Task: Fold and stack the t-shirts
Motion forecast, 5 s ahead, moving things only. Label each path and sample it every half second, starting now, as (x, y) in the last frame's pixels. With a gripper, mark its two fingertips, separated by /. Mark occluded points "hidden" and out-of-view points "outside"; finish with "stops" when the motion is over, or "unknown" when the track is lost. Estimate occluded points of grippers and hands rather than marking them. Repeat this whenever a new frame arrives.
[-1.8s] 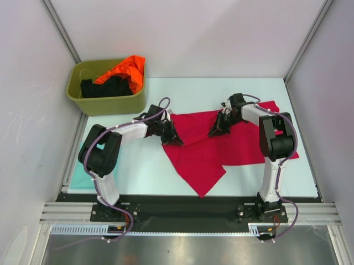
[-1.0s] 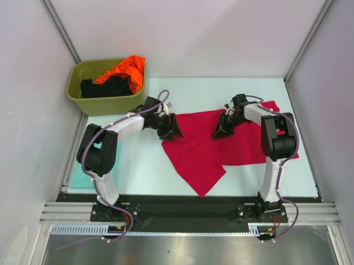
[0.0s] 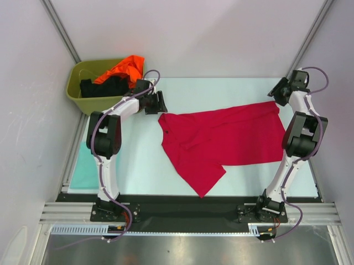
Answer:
robot's right gripper: (269, 95)/(275, 101) (275, 102)/(282, 106) (279, 109)/(282, 111) (276, 113)/(280, 115) (278, 109)/(282, 112) (277, 109)/(279, 110) (279, 110)/(279, 110) (280, 108)/(281, 108) (276, 110)/(278, 112) (276, 106)/(279, 109) (274, 104)/(277, 107)

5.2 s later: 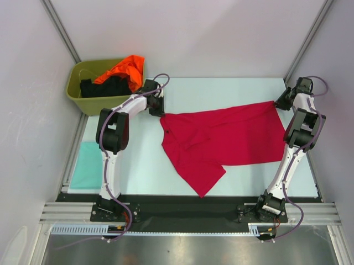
robot's right gripper: (274, 105)/(276, 106) (277, 107)/(277, 107) (281, 109)/(281, 109) (282, 107)/(282, 107) (277, 113)/(280, 115) (276, 110)/(280, 115) (278, 109)/(279, 111) (279, 110)/(279, 110) (283, 115)/(283, 115) (285, 115)/(285, 116) (281, 108)/(289, 113)

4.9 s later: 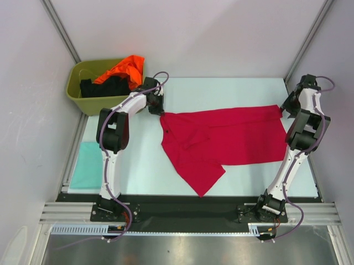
robot's left gripper: (163, 115)/(163, 115) (163, 115)/(163, 115) (164, 115)/(164, 115) (164, 114)/(164, 114) (163, 110)/(163, 110) (158, 104)/(167, 104) (168, 141)/(177, 142) (176, 179)/(185, 176) (179, 181)/(187, 176) (183, 178)/(185, 177) (182, 175)/(186, 173)
robot's right gripper: (282, 113)/(288, 117) (274, 99)/(283, 104) (273, 104)/(280, 108) (275, 108)/(277, 108) (277, 107)/(277, 107) (273, 105)/(286, 111) (265, 102)/(280, 110) (244, 135)/(259, 141) (248, 136)/(264, 143) (268, 141)/(282, 152) (271, 143)/(284, 154)

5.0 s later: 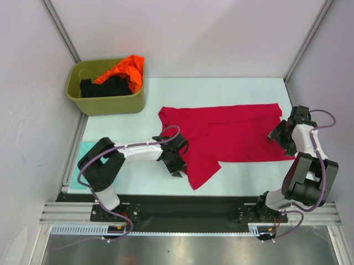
red t-shirt: (223, 139) (223, 139) (223, 139) (223, 139) (223, 138) (223, 138) (223, 137) (223, 137) (223, 136) (224, 131) (224, 125)
robot's left gripper: (181, 176)/(185, 173) (174, 176)/(180, 172) (177, 173)/(182, 171) (178, 174)/(185, 171) (183, 176)/(185, 175) (184, 170)/(184, 170) (190, 166)/(190, 166) (189, 164)/(189, 164) (187, 161)/(187, 161) (187, 136)/(187, 136) (182, 122)/(182, 122)
robot's right gripper: (271, 143)/(284, 154) (269, 141)/(282, 152) (269, 140)/(282, 151) (267, 139)/(280, 150) (276, 140)/(287, 152) (286, 154)/(293, 165) (291, 153)/(296, 161) (292, 156)/(294, 160) (293, 155)/(293, 155) (294, 140)/(294, 140) (290, 126)/(290, 126)

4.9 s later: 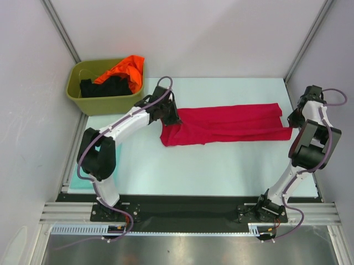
robot's left gripper: (182, 123)/(182, 123) (181, 117)/(181, 117) (178, 115)/(178, 115) (178, 116)/(178, 116) (177, 113)/(180, 112) (164, 122)/(170, 121) (170, 137)/(174, 136) (175, 136)/(178, 136) (173, 138)/(175, 138) (167, 138)/(170, 137) (174, 130)/(176, 130)
robot's right gripper: (292, 127)/(292, 127) (286, 122)/(286, 122) (285, 119)/(285, 119) (284, 118)/(284, 118) (282, 112)/(289, 117) (279, 113)/(289, 120) (279, 127)/(284, 133) (286, 127)/(286, 127) (279, 128)/(279, 128) (281, 131)/(286, 134) (225, 126)/(226, 127)

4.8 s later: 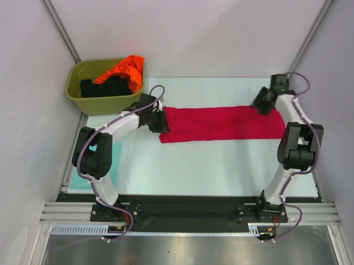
robot's left gripper: (167, 132)/(170, 132) (177, 132)/(178, 132) (179, 130)/(180, 130) (177, 132)/(178, 132) (169, 138)/(171, 137) (165, 140)/(166, 140) (156, 142)/(158, 142) (152, 147)/(156, 146) (158, 148)/(162, 146) (157, 152)/(163, 145) (158, 146)/(161, 139)
robot's right gripper: (251, 109)/(257, 113) (218, 130)/(218, 130) (212, 130)/(212, 130) (210, 123)/(210, 123) (212, 127)/(212, 127) (221, 131)/(221, 131) (227, 132)/(227, 132) (204, 119)/(205, 120) (206, 126)/(207, 127) (222, 117)/(228, 123) (251, 138)/(258, 147)

